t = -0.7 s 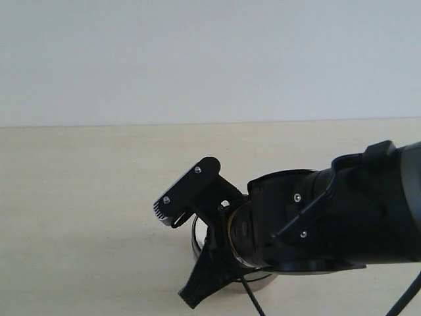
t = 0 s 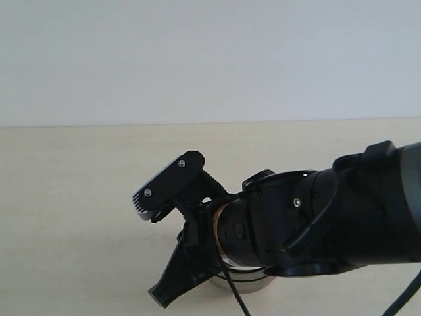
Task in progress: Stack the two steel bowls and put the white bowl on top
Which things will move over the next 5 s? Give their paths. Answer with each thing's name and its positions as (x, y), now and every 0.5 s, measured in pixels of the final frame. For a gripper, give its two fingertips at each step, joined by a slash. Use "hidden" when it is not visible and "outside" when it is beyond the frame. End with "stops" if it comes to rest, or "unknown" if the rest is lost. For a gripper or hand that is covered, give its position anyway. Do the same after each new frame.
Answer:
robot's right gripper: (185, 245)/(185, 245) (196, 243)/(196, 243) (193, 208)/(193, 208) (278, 139)/(279, 139) outside outside outside outside outside outside outside

